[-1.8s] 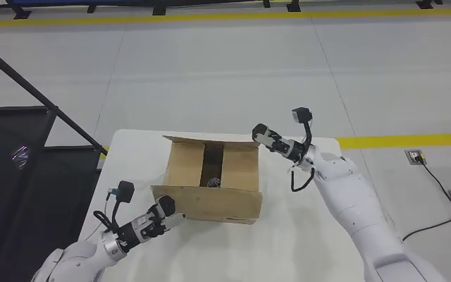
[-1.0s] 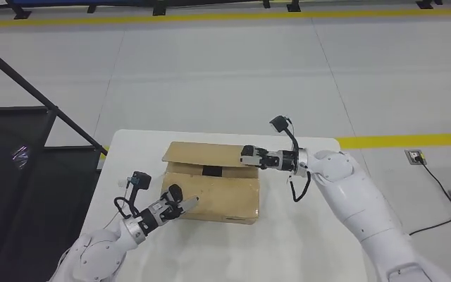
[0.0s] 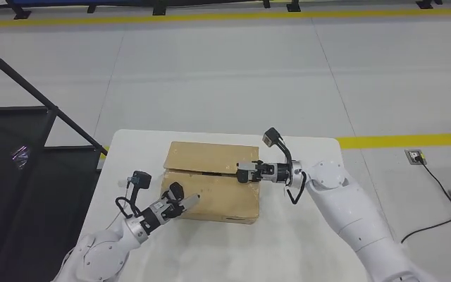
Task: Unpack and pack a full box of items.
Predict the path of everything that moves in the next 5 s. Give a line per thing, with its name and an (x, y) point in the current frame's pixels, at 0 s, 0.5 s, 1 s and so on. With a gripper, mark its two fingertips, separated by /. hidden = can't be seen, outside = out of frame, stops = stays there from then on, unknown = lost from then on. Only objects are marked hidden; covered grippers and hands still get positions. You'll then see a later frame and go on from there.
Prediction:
clear tape strip: (142, 183) (142, 183) (142, 183) (142, 183) (142, 183) (140, 182) (129, 179) (118, 173) (126, 166) (150, 165) (175, 163)
robot's left gripper: (179, 187)/(199, 197) (155, 176)/(170, 180) (119, 171)/(124, 165) (137, 197)/(135, 181) (154, 199)/(145, 177) (156, 183)/(138, 161) (137, 174)/(115, 159) (124, 169)/(106, 155) (141, 159)/(137, 148) (166, 159)/(178, 149) (181, 162)/(201, 155)

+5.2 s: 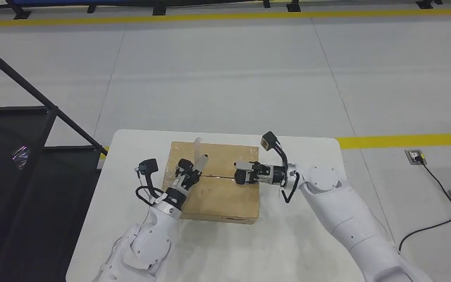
clear tape strip: (185, 162) (194, 168) (203, 174) (209, 178) stops
robot's left gripper: (187, 163)/(206, 156) (190, 163)/(211, 158) (195, 163)/(216, 158) (203, 163)/(226, 159) (201, 157)/(221, 155) (138, 164)/(144, 156) (135, 170)/(139, 161) (135, 175)/(139, 165) (132, 182)/(134, 171) (138, 186)/(138, 173) (137, 189)/(137, 175)
robot's right gripper: (236, 163)/(236, 175) (242, 159)/(239, 170) (261, 163)/(254, 169) (272, 169)/(263, 175) (272, 170)/(261, 173) (231, 163)/(233, 172) (221, 160)/(229, 173) (213, 161)/(221, 173) (198, 159)/(212, 173) (171, 165)/(189, 179) (156, 161)/(178, 174)

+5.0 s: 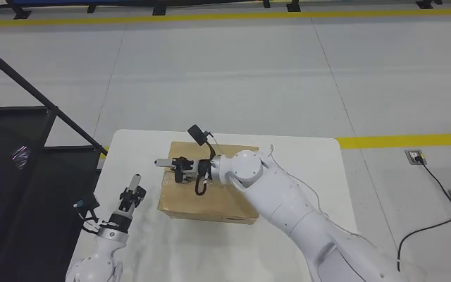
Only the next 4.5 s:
robot's right gripper: (156, 161)/(178, 174) (151, 166)/(172, 180) (164, 168)/(184, 181) (184, 165)/(199, 178) (195, 158)/(203, 162) (212, 173)/(222, 165) (197, 169)/(215, 178) (208, 170)/(228, 180) (231, 163)/(248, 179) (260, 159)/(267, 175)

